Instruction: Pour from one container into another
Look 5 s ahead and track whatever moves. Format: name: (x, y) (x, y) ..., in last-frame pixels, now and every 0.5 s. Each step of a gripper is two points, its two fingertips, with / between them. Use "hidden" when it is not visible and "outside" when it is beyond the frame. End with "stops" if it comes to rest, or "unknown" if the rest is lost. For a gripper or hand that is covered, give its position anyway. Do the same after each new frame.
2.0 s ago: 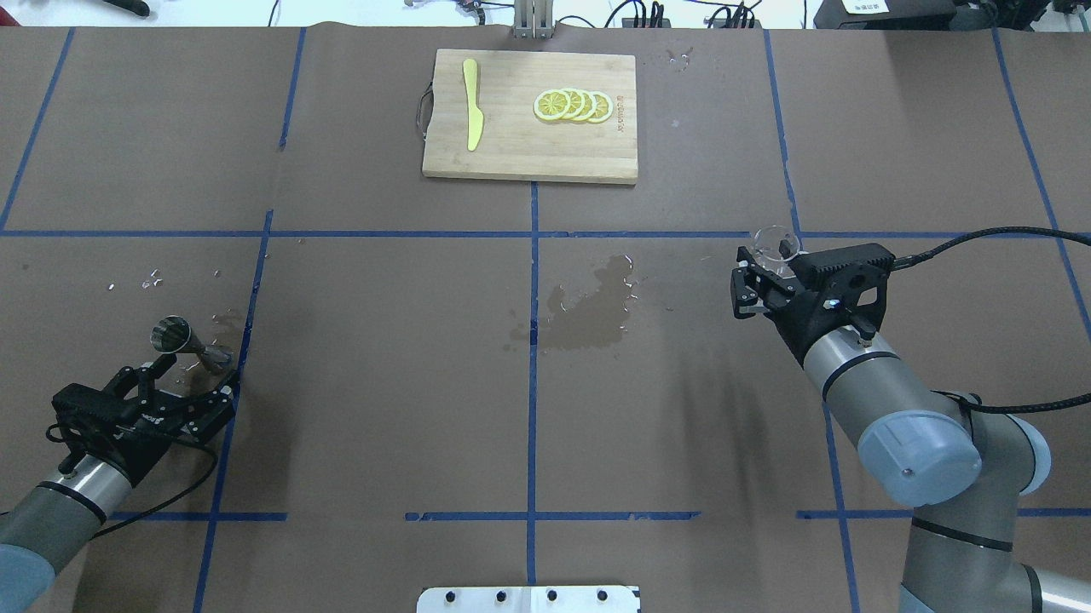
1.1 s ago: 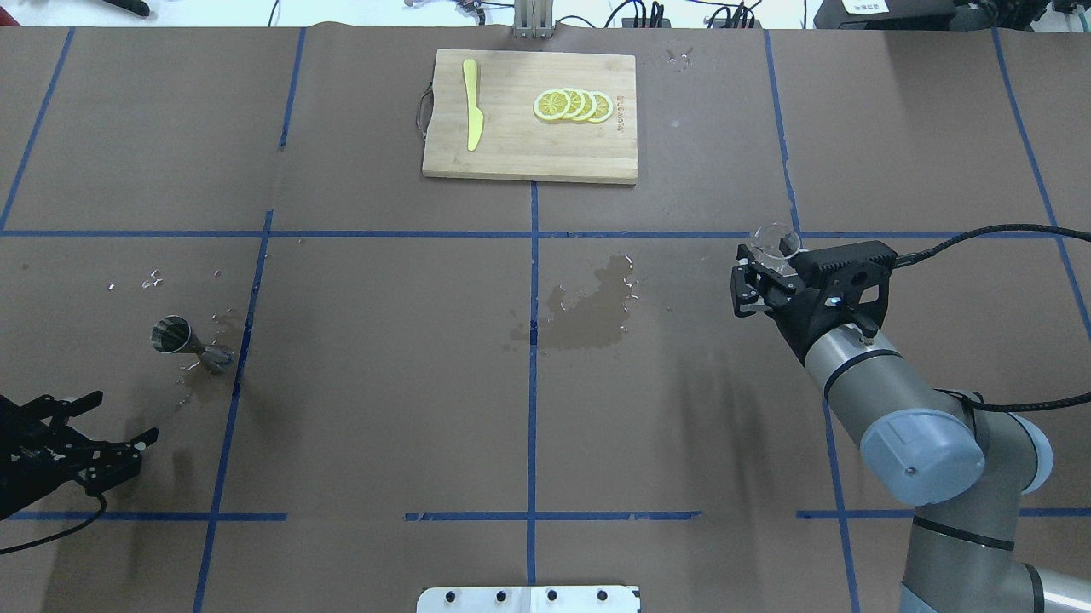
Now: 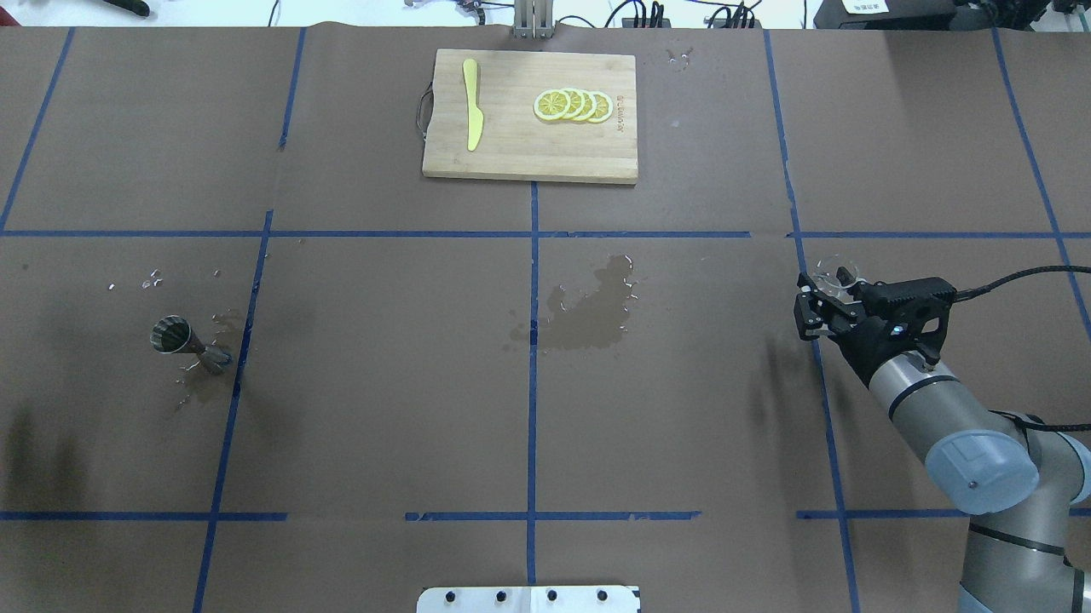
small clear glass cup: (832, 283) (839, 304) (836, 325) (846, 332) (851, 339) (856, 348) (852, 356) stops
robot's right gripper: (801, 274)/(835, 269) (812, 293)/(845, 289) (806, 311)/(840, 306) (814, 318)/(848, 313) (821, 325)/(854, 321) (822, 336)/(854, 331) (818, 342)/(851, 337) (817, 343)/(850, 338) (814, 344)/(853, 338) (808, 348)/(859, 340) (804, 350)/(858, 342)

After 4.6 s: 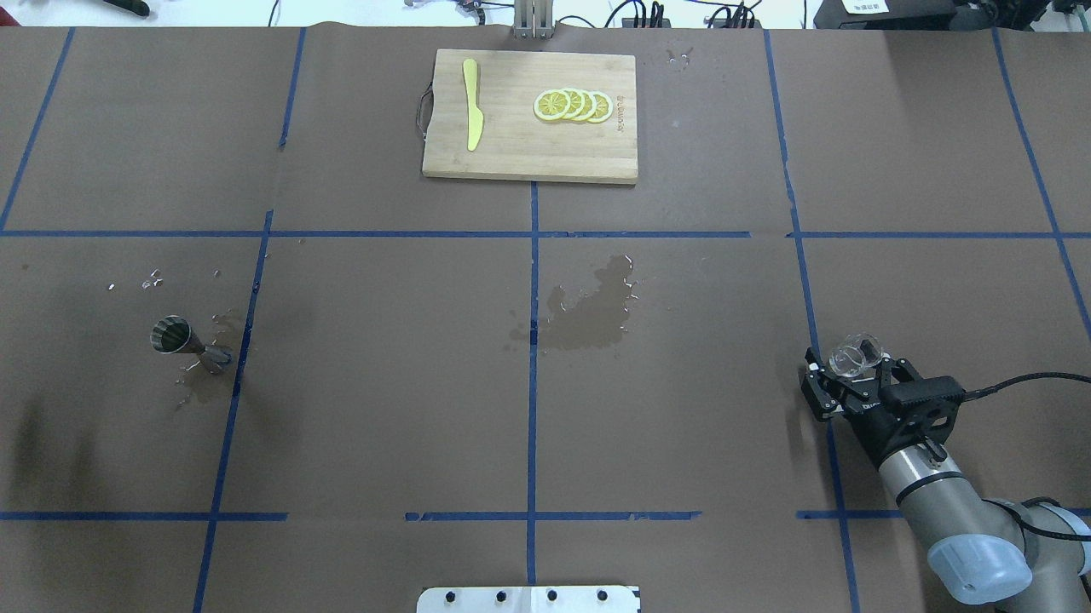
robot's right gripper: (807, 348)/(858, 341) (803, 352)/(860, 343) (807, 361)/(867, 351) (835, 380)/(894, 367) (879, 413)/(936, 397) (946, 408)/(1003, 397) (1009, 363)/(1069, 352) (1045, 288)/outside (1067, 280)/outside outside outside

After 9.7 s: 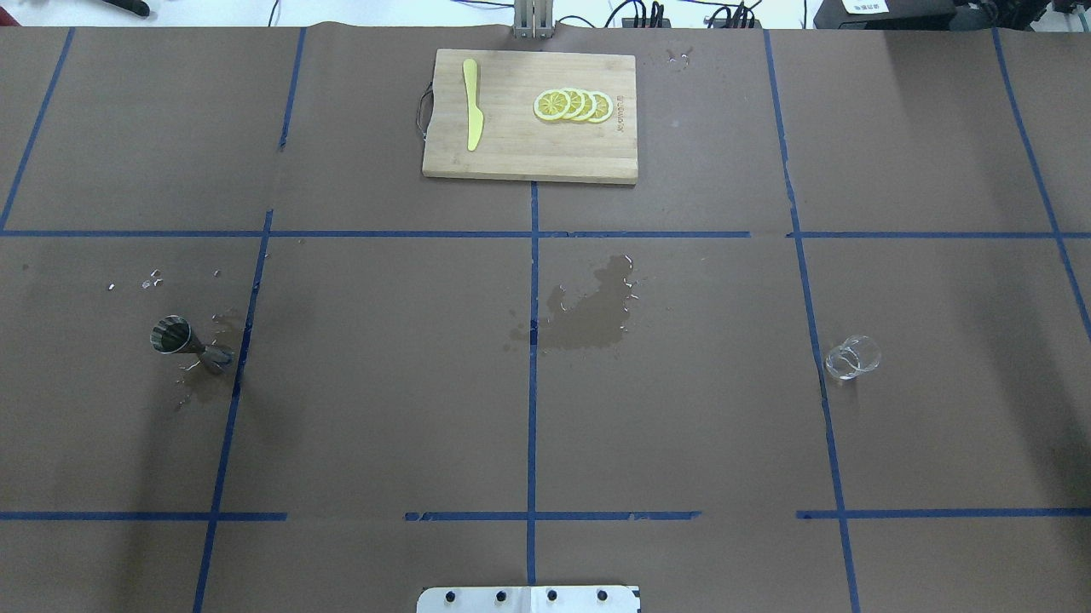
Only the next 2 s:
long metal reacher tool: hidden hidden hidden (278, 130) (279, 186)

